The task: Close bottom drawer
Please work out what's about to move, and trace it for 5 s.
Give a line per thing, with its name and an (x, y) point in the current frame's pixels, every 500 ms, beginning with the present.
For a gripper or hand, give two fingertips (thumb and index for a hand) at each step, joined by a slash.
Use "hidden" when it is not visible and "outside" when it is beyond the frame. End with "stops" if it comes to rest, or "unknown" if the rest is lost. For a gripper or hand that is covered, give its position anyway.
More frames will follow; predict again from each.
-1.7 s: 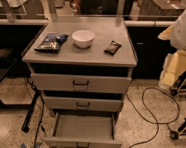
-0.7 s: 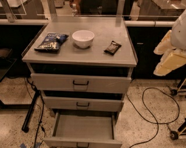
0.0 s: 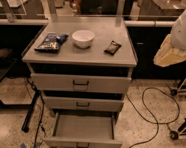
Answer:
robot gripper: (154, 60)/(155, 63) (155, 63)/(157, 66) (154, 75)/(155, 79) (150, 94)/(152, 97) (149, 101)/(151, 104) (143, 114)/(144, 117) (139, 123)/(141, 126) (138, 128)/(139, 131) (133, 139)/(135, 142) (130, 145)/(132, 146) outside
human hand: (73, 5)/(71, 8) (73, 5)/(71, 8) (73, 5)/(71, 8) (73, 5)/(71, 8) (73, 5)/(71, 8) (73, 5)/(71, 8) (73, 5)/(71, 8) (72, 6)/(70, 8) (73, 6)/(71, 8) (83, 6)/(85, 8) (87, 5)/(90, 7)

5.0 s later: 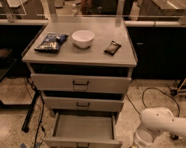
human hand: (87, 5)/(90, 7) (95, 3)/(99, 5) (98, 5)/(101, 6) (98, 8)/(101, 9) (98, 12)/(101, 12) (98, 12)/(101, 12) (99, 11)/(101, 9) (100, 9)/(102, 6) (100, 10)/(102, 7) stops

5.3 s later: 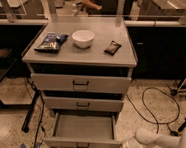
gray drawer with black handle: (83, 131) (83, 131) (83, 131) (84, 128) (84, 126) (84, 123) (84, 120) (85, 118) stops
robot gripper: outside outside (109, 147)/(110, 147) (108, 144)/(109, 145) (107, 140)/(108, 142) (107, 133)/(109, 135) (108, 126)/(109, 129) (108, 123)/(110, 125) (110, 121)/(111, 123) (112, 121)/(113, 123) (114, 124)/(115, 126)

